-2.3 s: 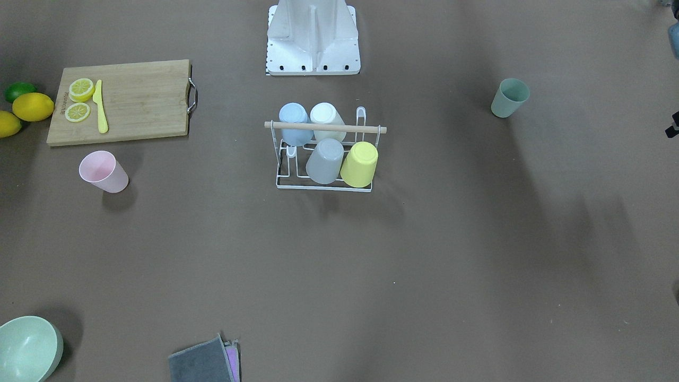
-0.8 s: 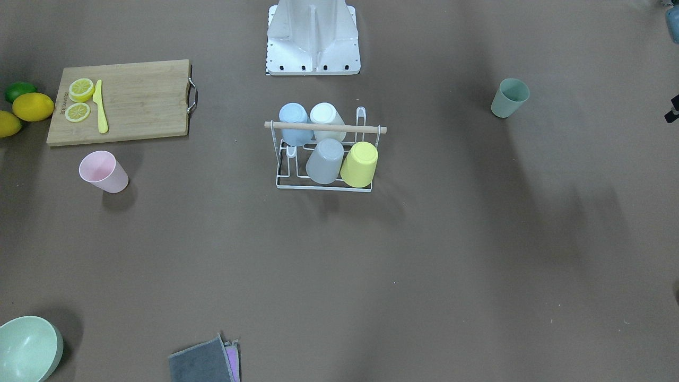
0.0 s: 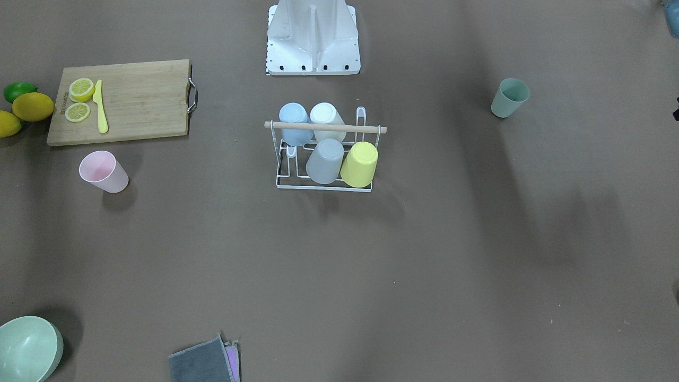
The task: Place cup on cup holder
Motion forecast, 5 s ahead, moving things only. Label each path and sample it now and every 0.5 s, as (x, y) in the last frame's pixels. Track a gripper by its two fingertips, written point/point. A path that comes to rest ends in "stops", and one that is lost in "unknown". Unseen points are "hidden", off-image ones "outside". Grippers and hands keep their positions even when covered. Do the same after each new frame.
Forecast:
robot's left gripper: outside/(676, 119) outside outside outside outside/(650, 233) (663, 208)/(619, 218) (629, 193)/(586, 204) (601, 186)/(560, 196) (568, 181)/(529, 188) (541, 164)/(503, 168) (531, 146)/(494, 148)
robot's right gripper: outside (56, 189)/(13, 192) (73, 198)/(32, 199) (86, 205)/(46, 204) (99, 201)/(58, 199) (112, 194)/(72, 195) (122, 191)/(83, 192) (132, 188)/(93, 190) (136, 186)/(98, 187) (134, 182)/(96, 185) (131, 182)/(94, 185)

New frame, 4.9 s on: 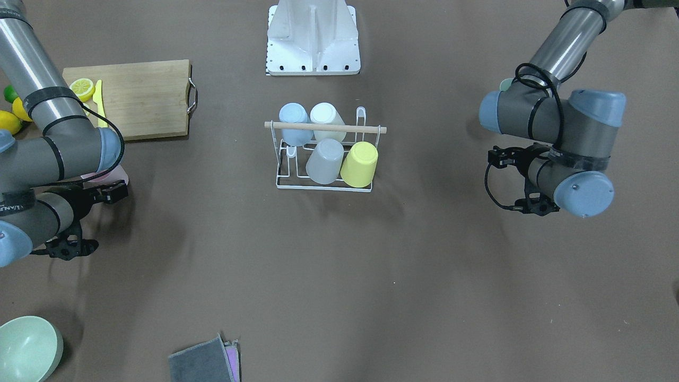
pink cup: (104, 172) (104, 172) (104, 172) (104, 172) (100, 173) (95, 175) (87, 177) (56, 187) (36, 194) stops
robot's left gripper: (531, 147)/(494, 150) (526, 136)/(491, 138) (525, 129)/(490, 130) (524, 122)/(489, 123) (519, 113)/(485, 112) (521, 104)/(487, 103) (523, 103)/(489, 102) (520, 100)/(491, 99) (515, 98)/(491, 98) (528, 104)/(503, 105) (552, 122)/(525, 125)
robot's right gripper: (131, 182)/(94, 185) (133, 182)/(96, 185) (139, 180)/(102, 182) (138, 177)/(104, 179) (138, 174)/(107, 176) (139, 172)/(112, 173) (122, 180)/(95, 182) (78, 194)/(51, 199) (77, 198)/(53, 207) (72, 190)/(55, 202) (58, 191)/(46, 205)

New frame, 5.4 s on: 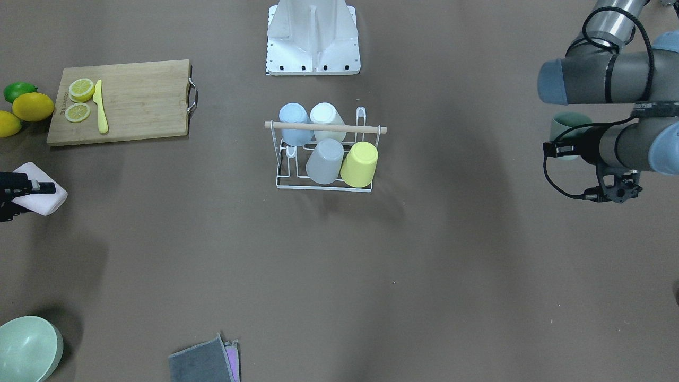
pink cup: (39, 189) (61, 185) (75, 178) (73, 165) (91, 153) (127, 146) (185, 142) (233, 131) (263, 123) (275, 123) (282, 126)
green cup: (571, 136) (592, 184) (609, 225) (609, 242) (570, 215) (510, 187) (436, 157) (402, 133) (392, 116) (387, 109) (382, 104)
robot's left gripper: (575, 143)/(546, 147) (605, 193)/(574, 199) (622, 236)/(591, 244) (634, 266)/(602, 273) (612, 241)/(577, 240) (526, 219)/(489, 208) (457, 184)/(421, 167) (418, 154)/(385, 136) (410, 137)/(381, 120) (398, 123)/(370, 107) (397, 114)/(368, 100)
robot's right gripper: (61, 189)/(54, 205) (79, 181)/(81, 205) (84, 161)/(97, 194) (65, 134)/(87, 174) (69, 115)/(97, 159) (108, 113)/(135, 158) (172, 107)/(198, 148) (235, 93)/(260, 126) (263, 87)/(286, 117) (267, 100)/(287, 128) (277, 103)/(295, 130)

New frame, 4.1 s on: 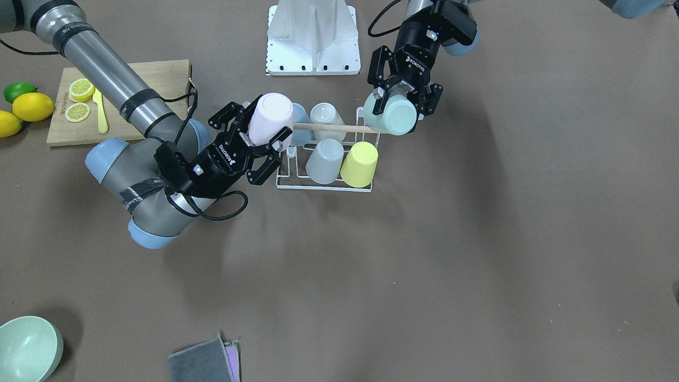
pink cup: (269, 121) (277, 124) (284, 126) (290, 128) (290, 129) (290, 140) (291, 151) stops
green cup: (390, 112) (386, 108) (381, 103) (376, 99) (373, 96) (371, 98) (369, 100) (369, 102) (370, 104) (369, 107) (366, 113)
robot's left gripper: (407, 133)/(379, 117) (396, 120)/(369, 105) (397, 113)/(367, 100) (392, 115)/(363, 103) (388, 110)/(360, 99) (385, 112)/(356, 102) (384, 115)/(355, 105) (383, 116)/(355, 107) (383, 119)/(354, 110) (390, 117)/(359, 109) (394, 117)/(354, 107)
robot's right gripper: (264, 89)/(287, 118) (269, 101)/(288, 130) (279, 102)/(297, 130) (292, 98)/(311, 124) (291, 100)/(309, 126) (288, 102)/(306, 128) (279, 102)/(303, 138) (268, 106)/(292, 144) (225, 109)/(248, 150) (185, 120)/(210, 166) (159, 124)/(194, 170)

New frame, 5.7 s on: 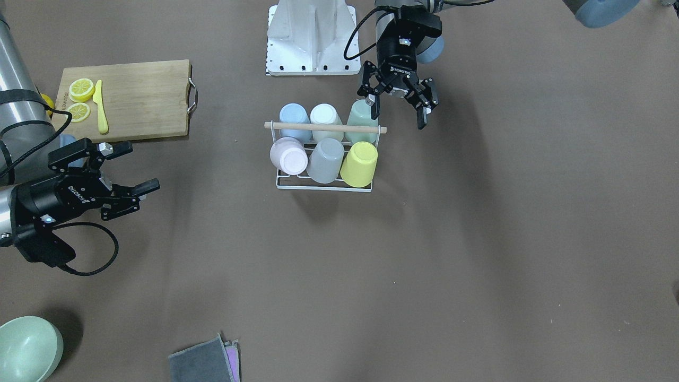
robot's left gripper: (419, 127)/(376, 118) (447, 141)/(400, 134) (480, 181)/(431, 175) (524, 219)/(479, 216) (553, 230)/(510, 231) (601, 228)/(557, 228) (659, 213)/(612, 210) outside/(645, 187) outside/(660, 161) outside/(674, 151) outside/(675, 152)
robot's right gripper: (128, 144)/(158, 179) (127, 159)/(146, 187) (104, 149)/(118, 173) (65, 138)/(73, 160) (47, 137)/(44, 156) (30, 139)/(17, 154) (17, 148)/outside outside outside outside outside

